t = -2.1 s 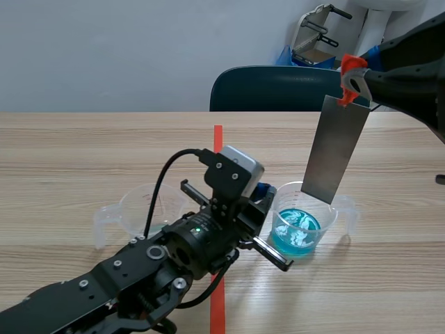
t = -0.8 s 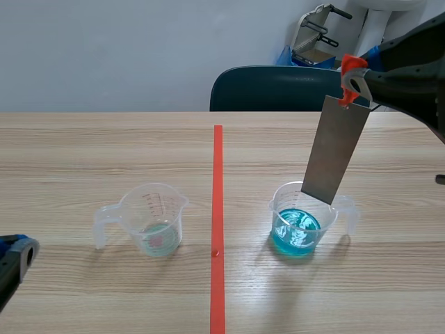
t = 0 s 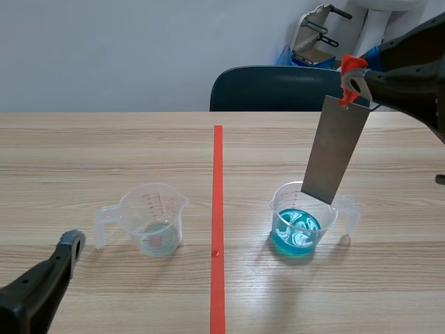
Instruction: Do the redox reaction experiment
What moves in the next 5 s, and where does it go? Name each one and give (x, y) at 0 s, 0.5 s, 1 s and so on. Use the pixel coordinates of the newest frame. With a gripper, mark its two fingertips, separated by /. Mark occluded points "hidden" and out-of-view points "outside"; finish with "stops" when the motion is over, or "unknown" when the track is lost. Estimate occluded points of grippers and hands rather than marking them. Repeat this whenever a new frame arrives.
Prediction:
robot's left gripper: outside/(63, 233) outside/(62, 229) outside/(65, 218) outside/(66, 225) stops

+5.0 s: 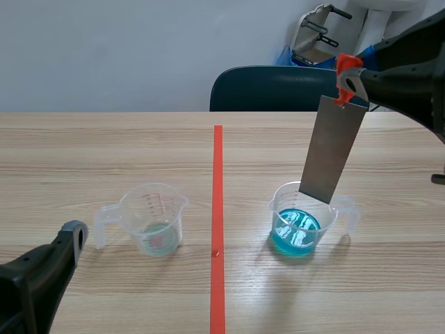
metal strip with red tape tab: (332, 141) (270, 140) (185, 142) (136, 150) (125, 150) stops
robot's right gripper: (353, 73)/(353, 71) (281, 74)/(282, 73) (168, 75)/(168, 73) (114, 81)/(115, 79) (103, 79)/(103, 77) stops

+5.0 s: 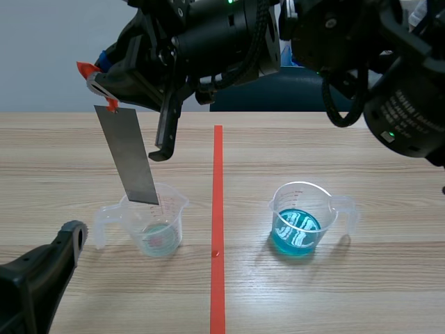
metal strip with red tape tab: (127, 148) (127, 148) (135, 162) (144, 176) (153, 190) (151, 191) (147, 202) (139, 220) (135, 230) stops
robot's right gripper: (103, 79)/(103, 77) (103, 79)/(103, 77) (101, 76)/(101, 75) (121, 118)/(122, 117) (141, 152)/(141, 151) (137, 153)/(137, 151) (133, 184)/(137, 124) (131, 196)/(135, 121) stops

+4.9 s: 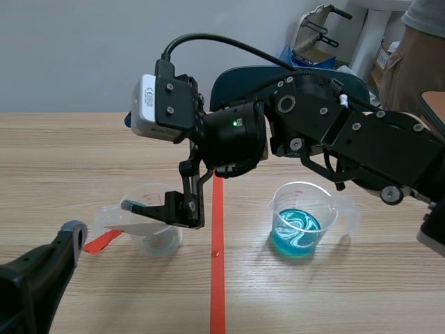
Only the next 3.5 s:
robot's left gripper: outside/(66, 225) outside/(66, 225) outside/(66, 225) outside/(66, 225) outside/(66, 225) outside/(67, 232) (12, 160)/(102, 193) (39, 108)/(123, 144)
robot's right gripper: (131, 196)/(135, 121) (131, 196)/(135, 121) (131, 196)/(135, 121) (131, 196)/(135, 121) (131, 196)/(135, 121) (170, 186)/(193, 118) (294, 189)/(339, 125) (315, 173)/(377, 107)

